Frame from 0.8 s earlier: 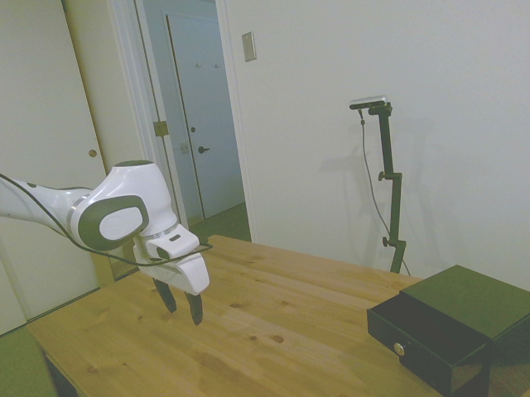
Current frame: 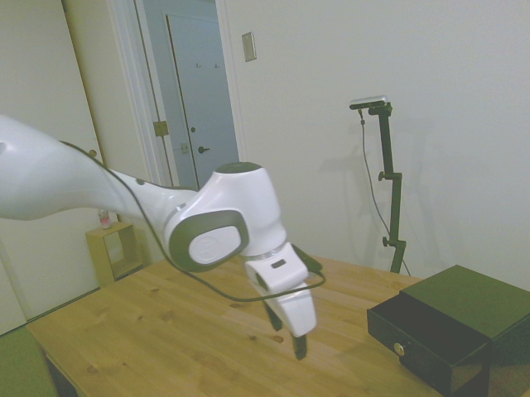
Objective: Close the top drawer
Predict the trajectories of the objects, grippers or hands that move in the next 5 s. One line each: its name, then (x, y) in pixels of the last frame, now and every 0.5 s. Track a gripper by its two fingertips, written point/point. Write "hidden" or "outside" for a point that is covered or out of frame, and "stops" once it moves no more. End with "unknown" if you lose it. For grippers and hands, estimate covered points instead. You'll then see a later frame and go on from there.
black drawer with gold knob: (428, 339) (428, 339) (428, 339) (428, 339) (429, 338) (430, 337) (433, 335) (440, 330) (444, 326) (446, 324) (448, 323)
gripper: (298, 353)/(277, 326) (352, 329)/(329, 304) (346, 333)/(328, 311) (352, 349)/(343, 335) (361, 342)/(360, 340) (382, 341)/(382, 341) (394, 333)/(394, 333) (405, 327)/(405, 327) (416, 322)/(416, 322) stops

